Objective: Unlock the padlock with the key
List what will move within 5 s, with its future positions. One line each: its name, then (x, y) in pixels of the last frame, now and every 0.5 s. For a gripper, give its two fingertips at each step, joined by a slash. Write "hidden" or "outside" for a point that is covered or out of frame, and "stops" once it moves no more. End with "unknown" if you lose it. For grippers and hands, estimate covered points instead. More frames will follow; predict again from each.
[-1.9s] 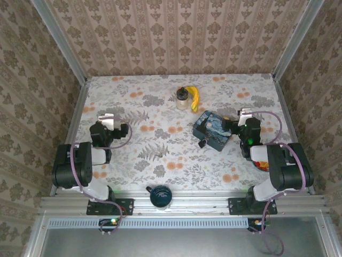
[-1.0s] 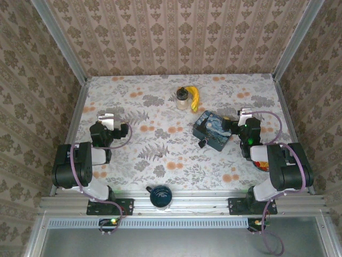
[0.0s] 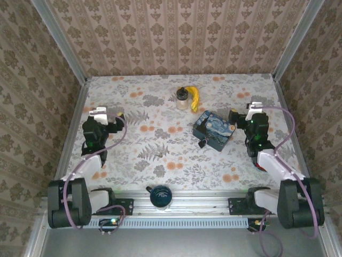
small metal key: (159, 155) (159, 155) (159, 155) (159, 155) (159, 155) hidden hidden hidden (165, 130) stops
robot's left gripper: (100, 113)/(120, 113) (103, 123)/(122, 120) (99, 132)/(117, 125) (100, 135)/(118, 128) (101, 136)/(118, 128) (101, 136)/(118, 128) (107, 131)/(124, 125) (125, 119)/(139, 118) (152, 118)/(159, 120) (163, 123)/(167, 123) (160, 125)/(164, 125)
robot's right gripper: (234, 110)/(254, 111) (204, 118)/(225, 118) (167, 143)/(182, 140) (161, 153)/(170, 152) (158, 154)/(165, 152) (162, 155)/(163, 155) (166, 149)/(166, 149) (168, 134)/(169, 133) (169, 128)/(169, 128) stops

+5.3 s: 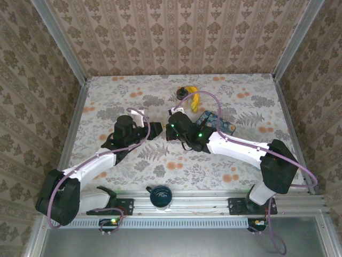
small metal key: (165, 128) (165, 128) (165, 128) (164, 128) (164, 128) (163, 129) (160, 126) (154, 123) (151, 126) stops
robot's left gripper: (159, 124)/(163, 124) (161, 123)/(164, 123) (162, 123)/(165, 123) (162, 124)/(164, 124) (162, 124)/(163, 124) (163, 124)/(163, 124) (159, 124)/(159, 124) (151, 120)/(151, 120) (151, 124)/(151, 124) stops
robot's right gripper: (169, 126)/(170, 126) (169, 127)/(169, 127) (169, 127)/(169, 127) (168, 126)/(168, 126) (167, 126)/(167, 126) (168, 127)/(170, 126) (173, 125)/(179, 125) (158, 136)/(163, 132) (151, 136)/(155, 130) (152, 135)/(156, 129) (152, 133)/(157, 126)

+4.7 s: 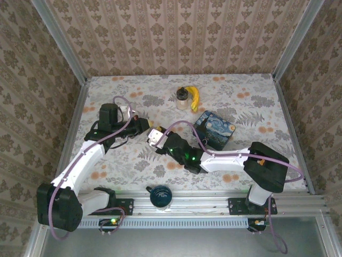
small metal key: (152, 126) (152, 128) (152, 128) (151, 127) (151, 127) (148, 118) (159, 123) (171, 129) (180, 133) (180, 131) (180, 128)
robot's left gripper: (152, 125)/(152, 125) (151, 127)/(151, 127) (152, 127)/(152, 127) (151, 127)/(151, 127) (151, 126)/(151, 126) (141, 119)/(146, 114) (152, 111)/(158, 115) (173, 111)/(174, 121) (180, 118)/(179, 124) (184, 125)/(184, 127) (182, 123)/(182, 123)
robot's right gripper: (153, 135)/(157, 129) (152, 133)/(157, 125) (151, 133)/(155, 126) (151, 132)/(154, 128) (152, 130)/(153, 129) (159, 130)/(160, 129) (187, 125)/(188, 124) (183, 133)/(184, 133) (180, 133)/(181, 132) (180, 133)/(180, 132) (180, 132)/(182, 128)

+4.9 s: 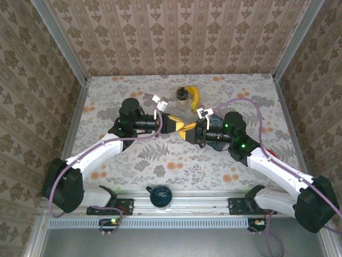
black padlock: (203, 143) (203, 143) (203, 143) (203, 143) (203, 143) (203, 143) (203, 143) (204, 143) (200, 144) (186, 145) (170, 145)
blue Starry Night tin box: (214, 131) (214, 131) (214, 131) (214, 131) (214, 131) (214, 131) (214, 130) (214, 130) (206, 130) (183, 132) (164, 132)
robot's left gripper: (184, 124)/(184, 124) (180, 119)/(180, 119) (179, 118)/(179, 118) (179, 117)/(179, 117) (173, 108)/(178, 115) (168, 113)/(182, 117) (188, 119)/(201, 122) (196, 121)/(206, 124) (193, 124)/(200, 127) (166, 136)/(175, 136) (146, 140)/(155, 138)
robot's right gripper: (179, 133)/(181, 130) (180, 127)/(182, 124) (178, 125)/(180, 124) (179, 125)/(179, 125) (184, 125)/(184, 125) (221, 128)/(221, 128) (241, 139)/(242, 139) (238, 138)/(238, 138) (228, 131)/(229, 132) (201, 123)/(201, 123) (177, 119)/(177, 119)

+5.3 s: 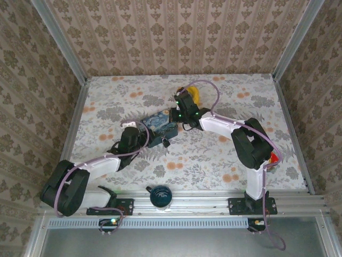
small metal key: hidden hidden (184, 129) (191, 135) (193, 133) (195, 132) (196, 132) (197, 131) (198, 131) (197, 130) (195, 133)
blue Starry Night tin box: (159, 128) (159, 128) (158, 128) (158, 127) (158, 126) (158, 124) (158, 123) (157, 122) (157, 121) (157, 120) (158, 119)
robot's left gripper: (141, 135)/(151, 132) (135, 133)/(147, 129) (153, 146)/(166, 144) (158, 145)/(168, 143) (161, 142)/(170, 141) (162, 140)/(171, 138) (160, 138)/(170, 136) (159, 136)/(166, 135) (158, 137)/(167, 135) (158, 136)/(167, 134) (161, 134)/(165, 133)
robot's right gripper: (171, 115)/(171, 115) (175, 116)/(176, 116) (189, 135)/(189, 135) (193, 140)/(193, 140) (196, 137)/(196, 137) stops

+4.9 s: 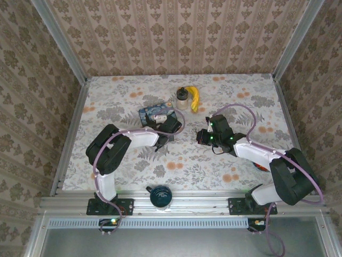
small metal key: (197, 131) (188, 139) (180, 146) (177, 147) (175, 146) stops
robot's left gripper: (161, 134)/(165, 133) (167, 138)/(171, 137) (169, 139)/(173, 137) stops
robot's right gripper: (198, 136)/(198, 136) (191, 143)/(191, 143) (182, 150)/(182, 150) (177, 149)/(177, 149) stops

